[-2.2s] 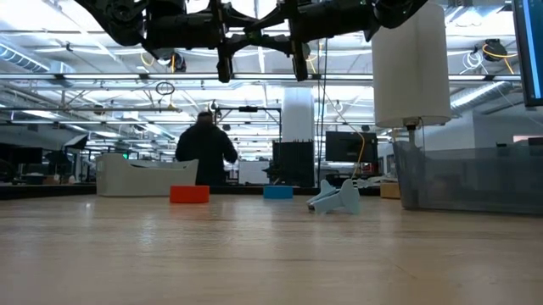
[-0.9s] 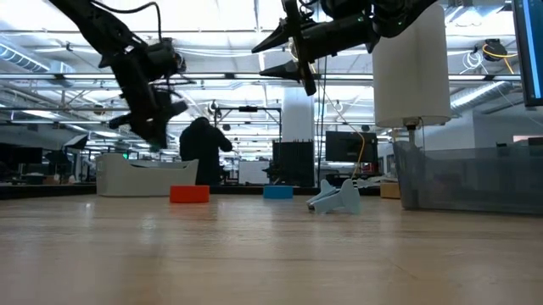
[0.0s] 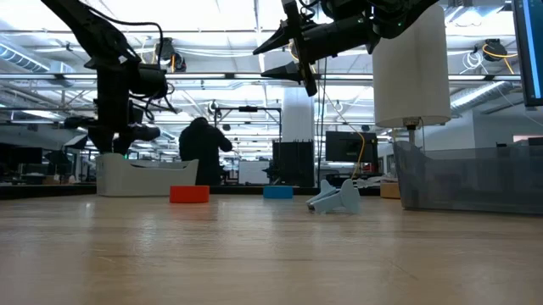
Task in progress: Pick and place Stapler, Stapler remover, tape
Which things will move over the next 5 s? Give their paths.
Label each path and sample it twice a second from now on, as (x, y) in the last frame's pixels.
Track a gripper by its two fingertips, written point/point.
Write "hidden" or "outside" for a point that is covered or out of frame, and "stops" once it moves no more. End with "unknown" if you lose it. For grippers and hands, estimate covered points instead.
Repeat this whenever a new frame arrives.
robot's left gripper: (113, 165)/(120, 166) (119, 164)/(127, 165) (195, 133)/(201, 129) (234, 90)/(237, 85) (269, 75)/(272, 69) (317, 118)/(321, 114) (328, 155)/(339, 150) (328, 156)/(340, 150) (314, 146)/(325, 137) (289, 96)/(296, 84) (233, 73)/(238, 59)
robot's right gripper: (254, 54)/(261, 74) (254, 54)/(261, 74) (257, 61)/(265, 79) (270, 63)/(277, 80) (336, 29)/(337, 48) (376, 13)/(373, 34) (377, 13)/(374, 35) (377, 12)/(373, 35) outside/(376, 24) outside outside

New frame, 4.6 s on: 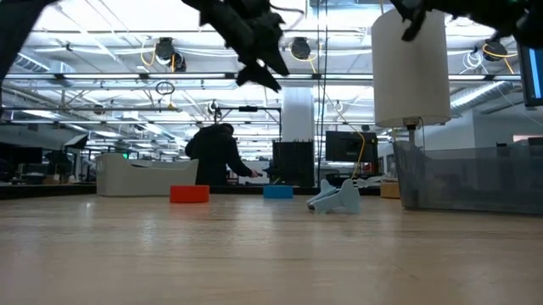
robot's left gripper: (281, 89)/(288, 77) (223, 69)/(227, 55) (191, 47)/(188, 30) (176, 46)/(173, 28) (176, 47)/(173, 30) (176, 48)/(173, 30) (175, 50)/(171, 33) (175, 52)/(172, 36) stops
robot's right gripper: outside outside outside (244, 62)/(262, 68) (278, 139)/(297, 143) (282, 157)/(301, 163) (280, 172)/(295, 182) (281, 155)/(293, 164) (270, 137)/(280, 147) (317, 152)/(332, 157) (329, 161)/(343, 164)

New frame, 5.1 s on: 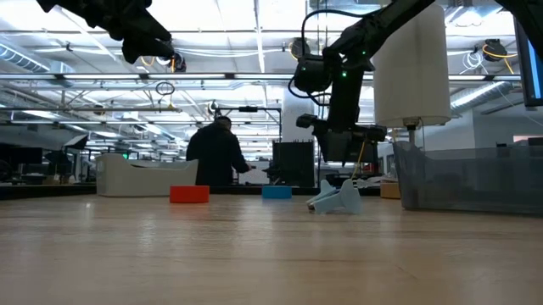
dark blue staple remover: hidden hidden hidden hidden hidden hidden hidden (294, 182) (260, 134) (226, 43) (218, 28)
robot's left gripper: (175, 55)/(173, 40) (176, 54)/(175, 40) (176, 53)/(175, 39) (177, 53)/(176, 38) (177, 53)/(176, 38) (177, 53)/(176, 38) (177, 53)/(176, 38) (177, 53)/(176, 38) (177, 52)/(177, 36) (200, 57)/(203, 38) (215, 52)/(218, 29)
robot's right gripper: (329, 161)/(343, 165) (322, 182)/(337, 186) (324, 188)/(339, 191) (319, 195)/(334, 199) (320, 194)/(334, 197) (320, 194)/(335, 197) (323, 194)/(333, 197) (304, 191)/(309, 193) (259, 144)/(263, 148) (218, 33)/(218, 40) (212, 21)/(212, 29)

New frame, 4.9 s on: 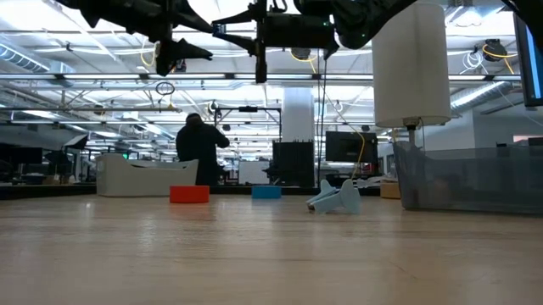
robot's left gripper: (214, 55)/(217, 33) (216, 43)/(217, 18) (216, 36)/(215, 9) (220, 37)/(220, 11) (217, 41)/(217, 15) (215, 47)/(216, 22) (222, 50)/(224, 30) (225, 45)/(226, 31) (224, 46)/(225, 35) (224, 45)/(224, 34) (220, 36)/(220, 23)
robot's right gripper: (212, 23)/(213, 31) (211, 18)/(211, 25) (210, 20)/(210, 28) (208, 18)/(208, 26) (207, 21)/(207, 29) (208, 22)/(208, 29) (208, 24)/(209, 31) (208, 23)/(209, 31) (208, 18)/(209, 34) stops

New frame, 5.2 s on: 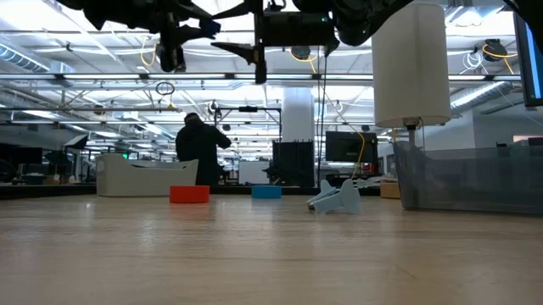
dark blue staple remover: (210, 27) (319, 148) (400, 197) hidden hidden hidden hidden hidden hidden hidden hidden
robot's left gripper: (215, 30)/(214, 18) (212, 25)/(212, 24) (200, 51)/(200, 44) (194, 68)/(195, 62) (195, 70)/(196, 65) (196, 74)/(198, 68) (194, 80)/(201, 66) (196, 76)/(203, 59) stops
robot's right gripper: (210, 20)/(212, 44) (210, 17)/(212, 39) (215, 13)/(215, 35) (295, 88)/(304, 100) (401, 107)/(408, 108) (441, 140)/(443, 138) (449, 166)/(449, 162) (444, 170)/(437, 168) (444, 175)/(431, 174) (444, 187)/(430, 185) (440, 193)/(425, 191)

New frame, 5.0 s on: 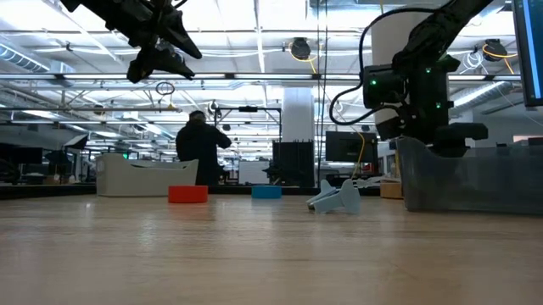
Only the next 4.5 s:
dark blue staple remover: hidden hidden hidden hidden hidden (340, 81) (308, 43) (301, 35) (295, 27) (288, 18)
translucent gray plastic bin: (476, 178) (480, 160) (481, 164) (482, 176) stops
robot's left gripper: (196, 75)/(203, 59) (195, 75)/(203, 59) (196, 75)/(203, 59) (196, 75)/(203, 59) (197, 73)/(205, 57) (237, 50)/(241, 31) (274, 53)/(277, 32) (285, 38)/(288, 10) (289, 30)/(293, 1) (291, 34)/(296, 6)
robot's right gripper: (440, 193)/(425, 191) (440, 196)/(429, 194) (440, 196)/(432, 195) (438, 195)/(433, 195) (419, 165)/(416, 165) (334, 74)/(333, 79) (314, 41)/(312, 48) (306, 30)/(304, 37) (302, 17)/(301, 25) (293, 13)/(292, 22)

